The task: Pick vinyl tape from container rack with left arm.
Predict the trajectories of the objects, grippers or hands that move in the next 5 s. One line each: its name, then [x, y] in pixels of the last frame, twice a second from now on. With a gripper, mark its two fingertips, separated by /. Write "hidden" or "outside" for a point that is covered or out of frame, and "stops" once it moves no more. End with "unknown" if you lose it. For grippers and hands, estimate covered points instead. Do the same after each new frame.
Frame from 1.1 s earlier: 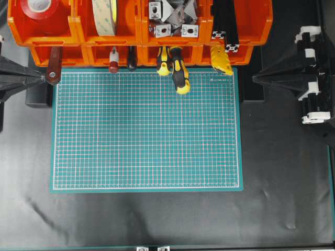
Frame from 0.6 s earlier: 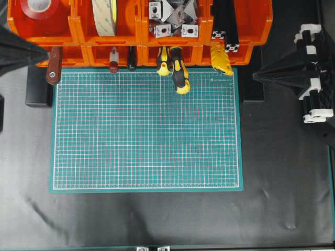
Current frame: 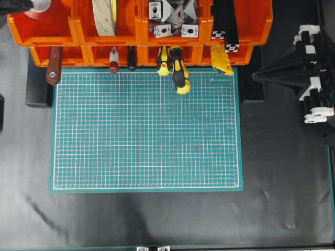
red vinyl tape roll: [39, 4] [38, 4] [37, 4] [37, 4] hidden hidden hidden hidden hidden [132, 140] [132, 140]
robot's left gripper: [35, 4]/[36, 9] outside/[40, 35] [46, 4]/[49, 44] [45, 6]/[48, 39] [51, 3]/[51, 17] [58, 28]/[57, 43] [122, 132]/[120, 145] [133, 143]/[130, 154] [137, 144]/[134, 154] [140, 127]/[134, 163] [124, 125]/[118, 163]
robot's right gripper: [259, 76]/[258, 70] [260, 80]/[259, 73] [260, 86]/[259, 79] [261, 87]/[259, 80] stops

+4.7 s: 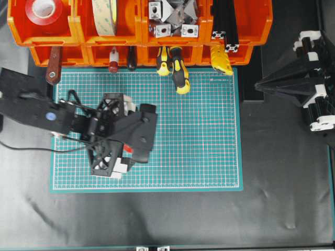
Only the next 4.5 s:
robot's left gripper: [141, 127]/[136, 162] [102, 115]/[96, 157] [52, 97]/[39, 142] [8, 82]/outside [7, 79]/outside [13, 83]/outside [12, 83]/outside [12, 83]/outside [11, 82]/outside [14, 84]/outside
robot's right gripper: [263, 87]/[262, 81] [263, 87]/[261, 81] [263, 87]/[262, 80] [261, 89]/[260, 83] [262, 89]/[261, 82] [263, 89]/[262, 82] [263, 89]/[262, 82] [263, 89]/[262, 82] [263, 89]/[262, 83] [274, 86]/[273, 80]

